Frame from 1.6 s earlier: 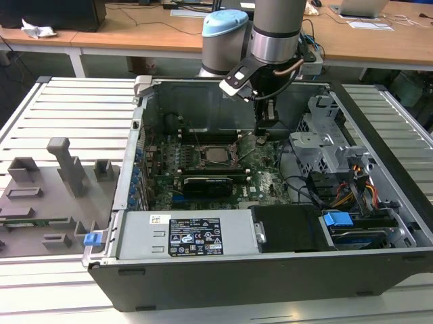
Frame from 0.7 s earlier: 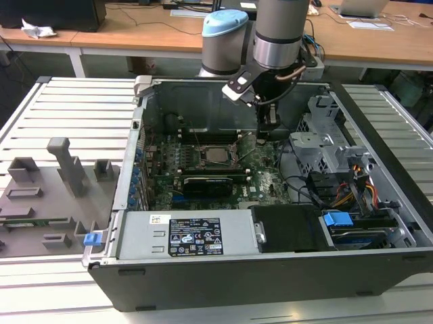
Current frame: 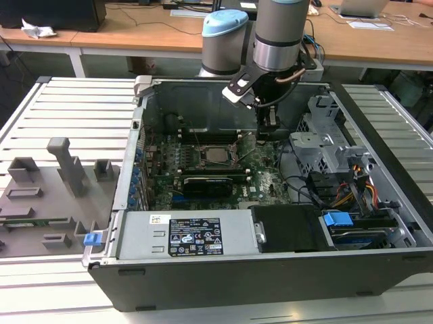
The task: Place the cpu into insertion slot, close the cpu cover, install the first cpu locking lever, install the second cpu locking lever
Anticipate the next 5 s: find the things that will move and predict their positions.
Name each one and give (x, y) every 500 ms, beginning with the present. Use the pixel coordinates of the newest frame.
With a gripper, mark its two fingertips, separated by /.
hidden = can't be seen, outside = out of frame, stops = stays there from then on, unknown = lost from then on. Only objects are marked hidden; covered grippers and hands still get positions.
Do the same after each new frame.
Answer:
metal CPU locking lever: (242, 139) (242, 139) (242, 139) (241, 138) (240, 137) (238, 136) (236, 136) (235, 136) (234, 136) (232, 136) (230, 136)
gripper: (262, 141)/(262, 141) (260, 141)/(260, 141) (259, 141)/(259, 141) (258, 141)/(258, 141) (256, 141)/(256, 141) (254, 141)/(253, 141) (251, 141)/(251, 141) (248, 141)/(248, 141) (247, 141)/(247, 141) (244, 142)/(244, 141) (240, 142)/(240, 142)

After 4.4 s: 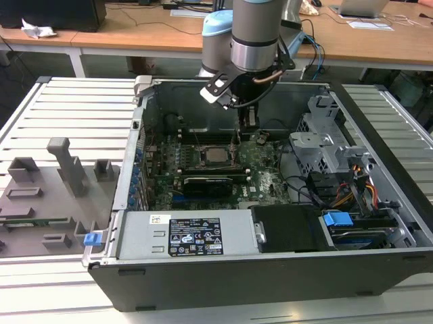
metal CPU locking lever: (233, 136) (231, 136) (228, 137) (225, 138) (223, 139) (222, 140) (221, 142) (219, 144) (218, 146) stops
gripper: (245, 141)/(245, 141) (241, 142)/(241, 142) (237, 144)/(237, 143) (229, 145)/(229, 145) (226, 148)/(226, 148) (219, 149)/(219, 148) (216, 150)/(216, 149) (211, 152)/(211, 152) (210, 154)/(210, 153) stops

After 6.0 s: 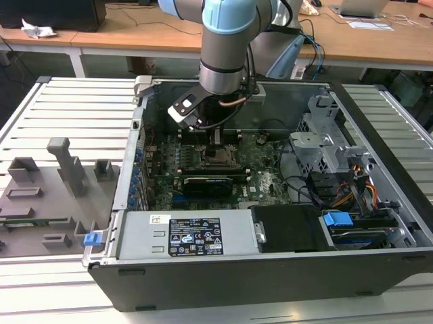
gripper: (211, 156)/(211, 156) (212, 154)/(212, 154) (217, 154)/(217, 154) (220, 154)/(220, 153) (220, 153)/(220, 153) (220, 153)/(220, 153) stops

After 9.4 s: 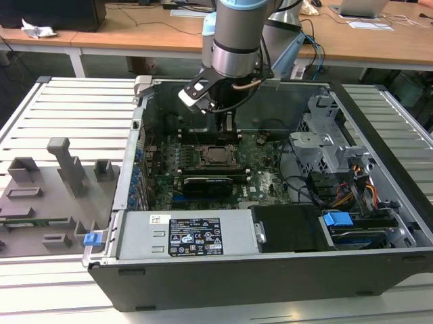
gripper: (221, 146)/(221, 146) (221, 145)/(221, 145) (222, 143)/(222, 143) (223, 143)/(223, 142) (223, 140)/(223, 139) (224, 135)/(224, 135) (225, 132)/(225, 132) stops

